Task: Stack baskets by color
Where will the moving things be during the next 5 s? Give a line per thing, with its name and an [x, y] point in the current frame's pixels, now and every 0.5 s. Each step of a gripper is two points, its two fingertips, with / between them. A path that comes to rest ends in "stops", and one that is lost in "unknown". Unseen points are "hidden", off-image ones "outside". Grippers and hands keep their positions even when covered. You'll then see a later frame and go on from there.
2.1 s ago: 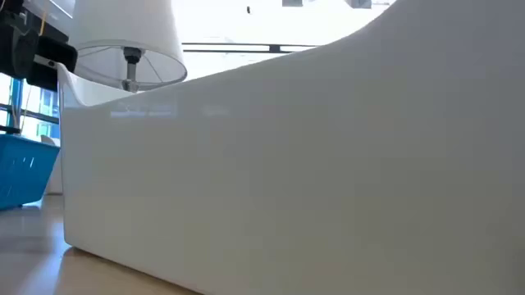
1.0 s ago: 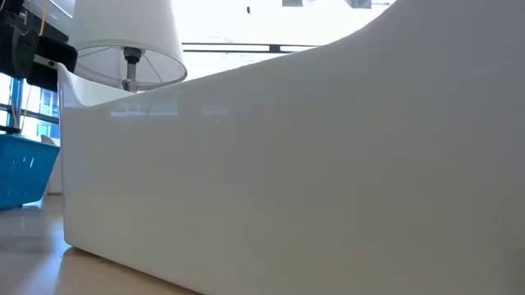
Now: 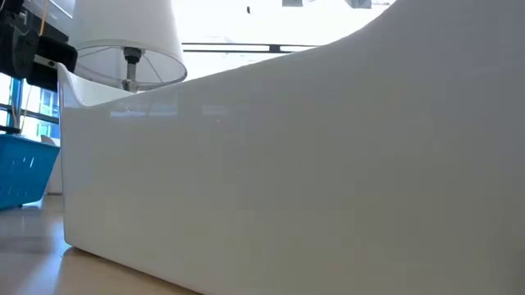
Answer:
left gripper: [2, 25]/[30, 36] [2, 25]/[30, 36] [2, 25]/[30, 36] [2, 25]/[32, 37] [3, 25]/[35, 38] [13, 25]/[47, 44] [25, 26]/[58, 48] [38, 28]/[68, 51] [45, 30]/[74, 53] stops

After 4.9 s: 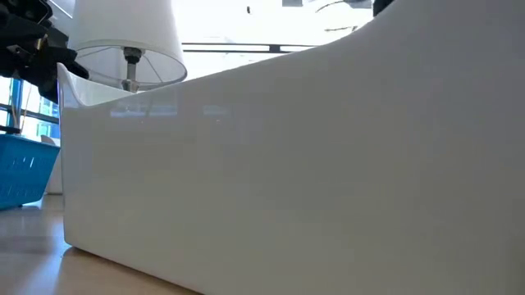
left gripper: [47, 31]/[76, 53] [47, 31]/[76, 53] [47, 31]/[76, 53] [47, 31]/[76, 53] [47, 31]/[76, 53] [47, 31]/[76, 53] [51, 32]/[79, 54] [56, 34]/[83, 56] [60, 36]/[86, 58] [65, 37]/[89, 60] [69, 38]/[91, 61]

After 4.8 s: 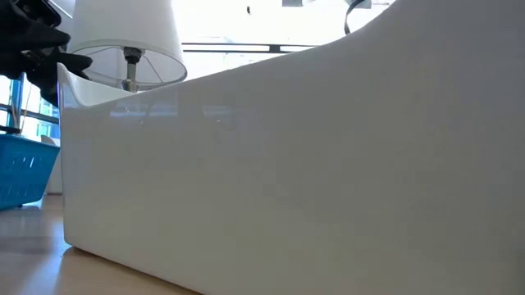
left gripper: [69, 38]/[91, 61] [70, 38]/[92, 61] [71, 38]/[92, 61] [77, 37]/[97, 59] [92, 38]/[98, 54] [105, 45]/[96, 34] [104, 77]/[116, 56] [88, 104]/[103, 89] [68, 130]/[81, 124] [59, 164]/[74, 161] [57, 178]/[68, 175]

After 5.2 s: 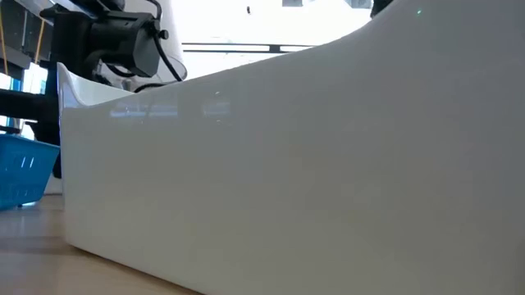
white plastic basket: [95, 166] [108, 129] [156, 92] [158, 87] [156, 98] [160, 102] [168, 98] [175, 90] [181, 84] [185, 82] [189, 75]
left gripper: [57, 177]/[65, 175] [66, 131]/[72, 129] [105, 93]/[112, 90] [125, 99]/[131, 94] [119, 110]/[126, 106] [120, 120]/[126, 116] [129, 117]/[135, 113] [137, 111]/[144, 106] [146, 104]/[152, 98] [153, 103]/[160, 95] [159, 92]/[166, 79]
right gripper: outside outside [308, 1]/[312, 10] [289, 8]/[297, 17] [262, 26]/[272, 34] [229, 49]/[240, 57] [224, 55]/[237, 64] [221, 66]/[238, 73] [225, 74]/[242, 81] [233, 75]/[244, 82] [237, 75]/[242, 78]

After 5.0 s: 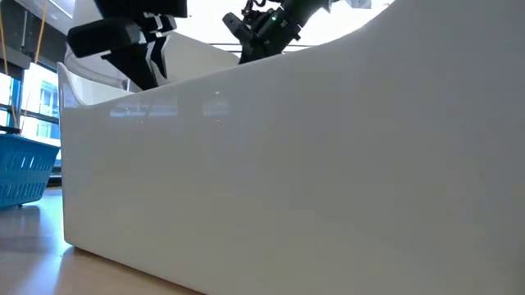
white plastic basket: [189, 75] [194, 72] [195, 74] [197, 76] [205, 86] [221, 103] [234, 110] hidden hidden hidden hidden
left gripper: [159, 92]/[166, 79] [171, 83]/[176, 66] [171, 83]/[178, 65] [170, 83]/[180, 64] [180, 69]/[189, 59] [161, 52]/[173, 48] [137, 43]/[150, 44] [134, 44]/[144, 50] [137, 51]/[144, 55] stops
right gripper: [237, 75]/[242, 78] [238, 73]/[242, 75] [241, 75]/[245, 77] [244, 76]/[248, 79] [249, 84]/[253, 85] [259, 97]/[263, 99] [265, 105]/[269, 107] [270, 118]/[274, 120] [268, 128]/[272, 130] [263, 137]/[268, 138] [262, 149]/[269, 150]

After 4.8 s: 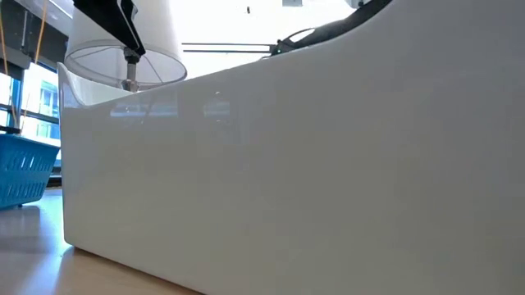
blue slotted basket: [20, 170] [20, 170] [20, 170] [20, 170] [20, 170] [20, 170] [20, 170] [20, 170] [20, 170] [26, 170] [63, 138]
left gripper: [136, 51]/[143, 55] [136, 51]/[143, 55] [136, 51]/[143, 55] [112, 56]/[124, 64] [89, 62]/[105, 74] [59, 72]/[80, 87] [12, 100]/[34, 109] [0, 122]/[1, 121] [0, 154]/[0, 152] [0, 162]/[3, 161] [42, 133]/[46, 130]
right gripper: [262, 147]/[267, 149] [262, 151]/[273, 152] [262, 154]/[279, 156] [271, 139]/[290, 141] [280, 125]/[301, 126] [289, 109]/[312, 110] [295, 90]/[318, 92] [289, 84]/[312, 85] [289, 84]/[312, 85] [283, 70]/[304, 74] [271, 56]/[288, 60]

